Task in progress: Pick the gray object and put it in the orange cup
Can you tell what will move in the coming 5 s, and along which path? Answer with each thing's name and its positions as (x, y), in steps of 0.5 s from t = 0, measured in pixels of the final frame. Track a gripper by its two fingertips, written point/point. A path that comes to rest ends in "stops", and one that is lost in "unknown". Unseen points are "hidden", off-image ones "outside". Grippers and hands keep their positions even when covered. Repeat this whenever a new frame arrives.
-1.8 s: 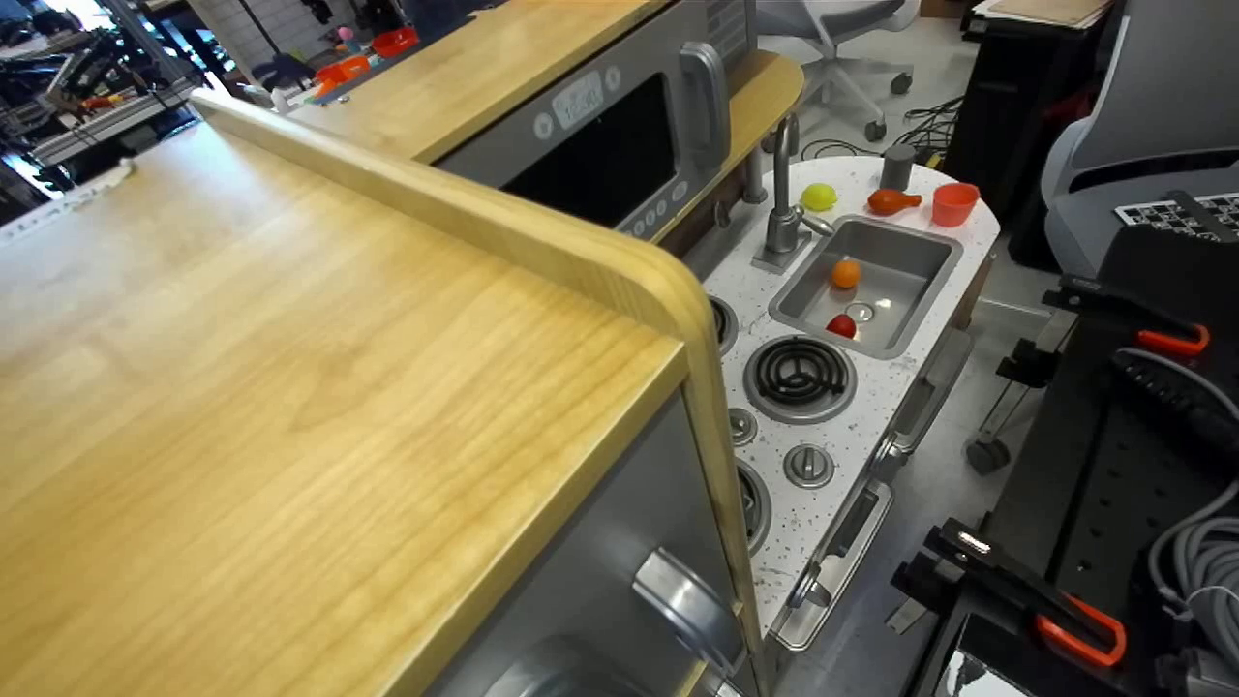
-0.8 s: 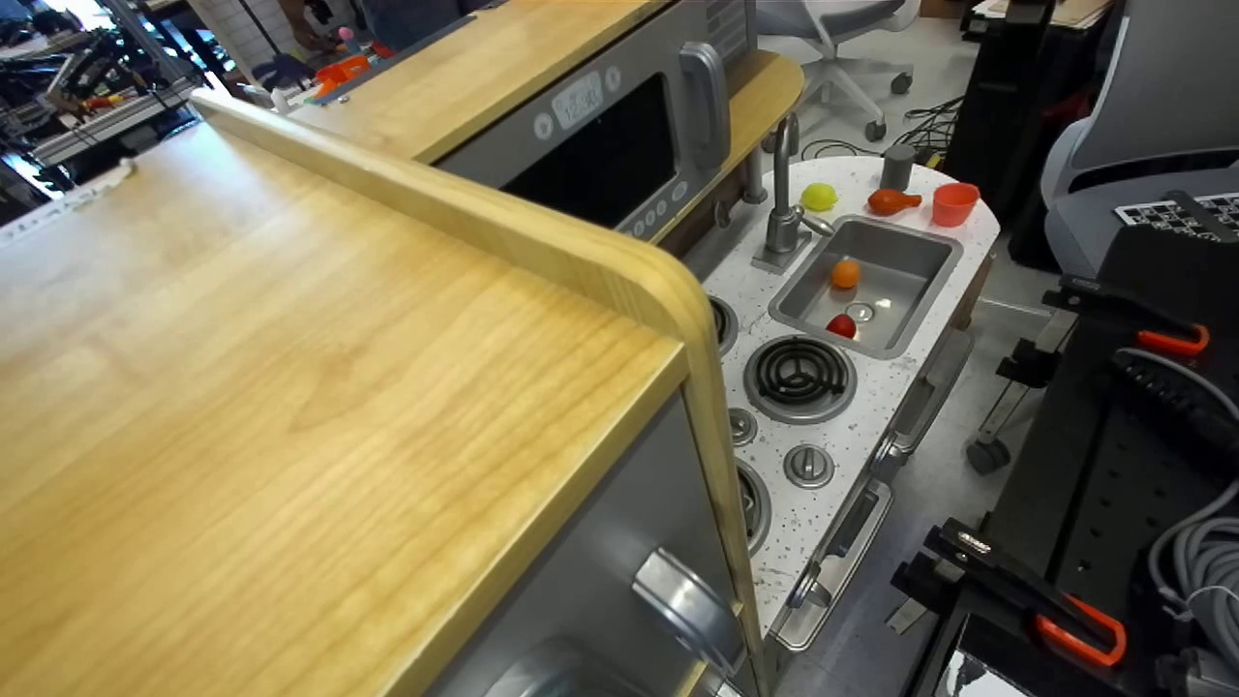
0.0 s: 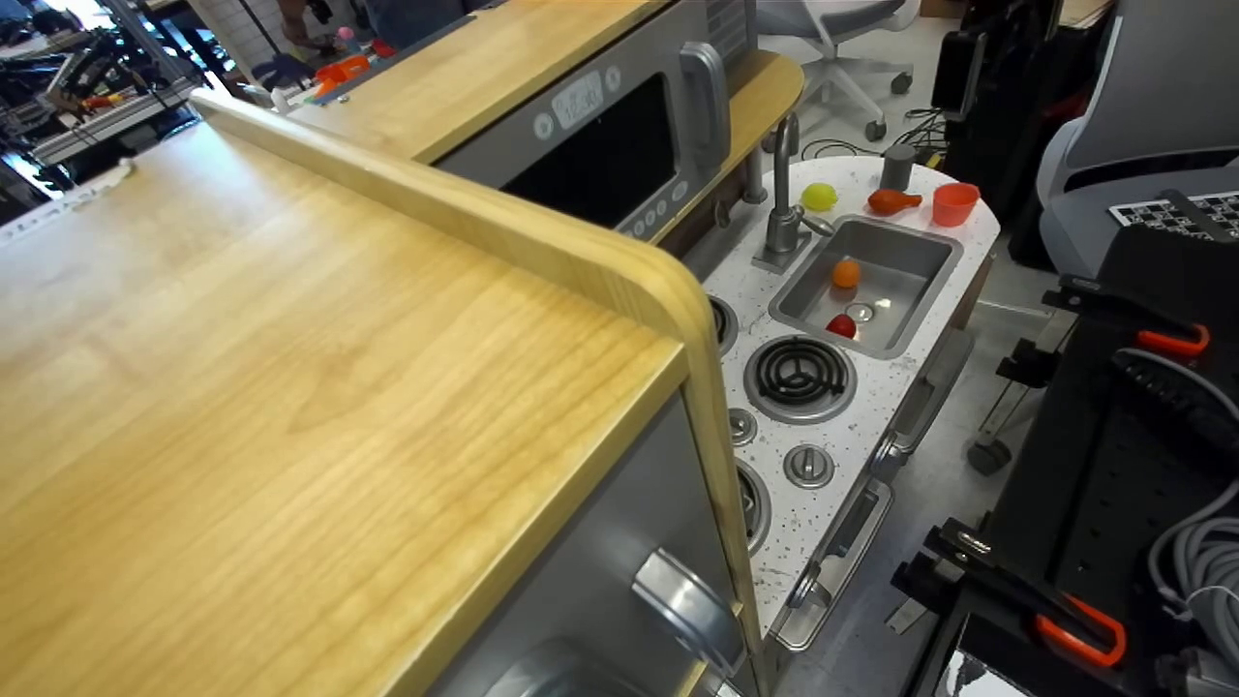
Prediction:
gripper: (1007, 94)/(959, 138) (999, 81)/(949, 119) (987, 77)/(938, 113) (977, 92)/(920, 122) (964, 114)/(897, 130) (949, 141)/(884, 143) (930, 149)/(871, 144) (925, 157)/(868, 149) (928, 166)/(873, 159) (914, 170)/(887, 166) (906, 166)/(880, 162)

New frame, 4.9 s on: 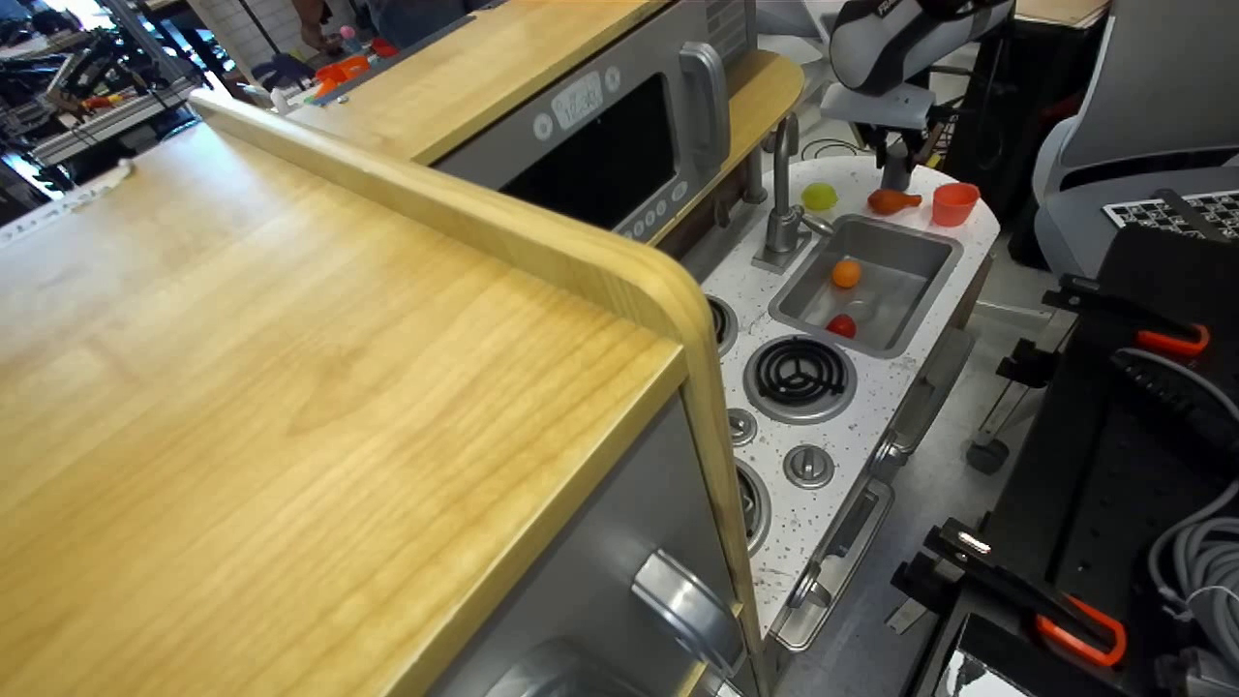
gray cylinder: (898, 167) (875, 147) (898, 138) (925, 137) (956, 158) (977, 162) (986, 163) (979, 168) (959, 176) stops
gripper: (911, 168)/(885, 165) (889, 149)/(861, 147) (917, 130)/(887, 131) (940, 135)/(907, 139) (979, 158)/(943, 164) (996, 152)/(960, 159) (1007, 159)/(970, 166) (997, 161)/(960, 169) (977, 173)/(942, 181) stops

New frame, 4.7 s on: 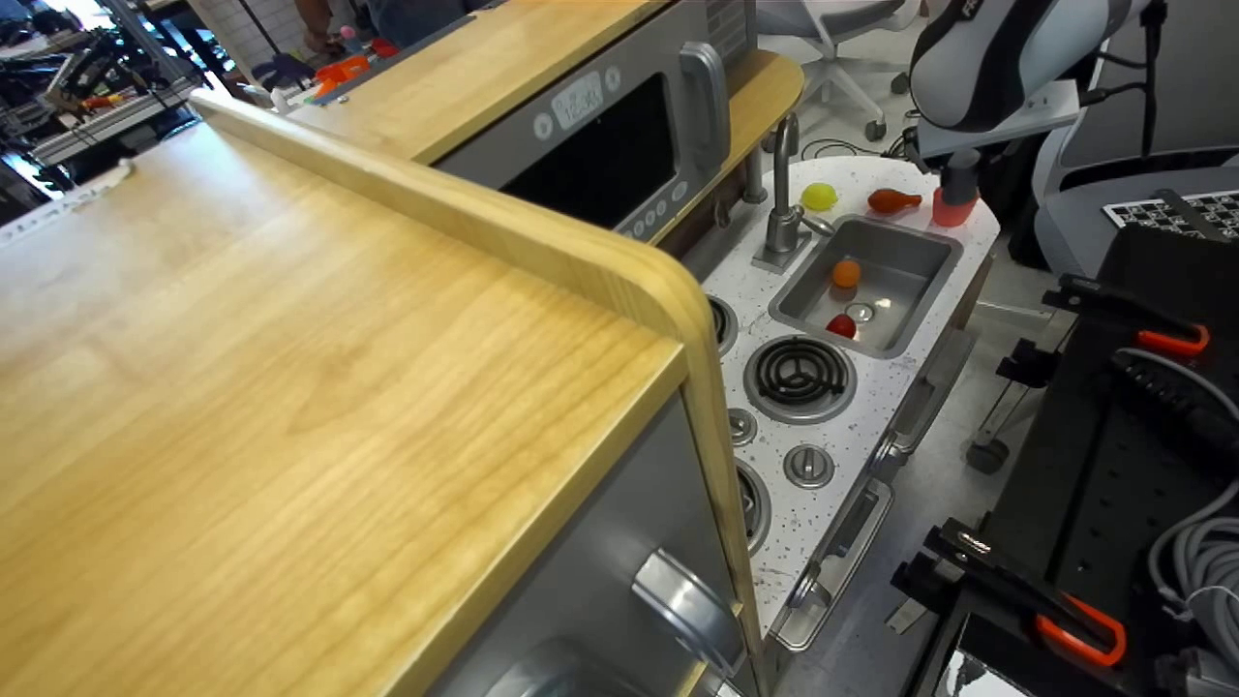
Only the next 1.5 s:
gripper: (981, 173)/(945, 181) (983, 175)/(948, 183) (999, 173)/(934, 189) (979, 163)/(907, 186)

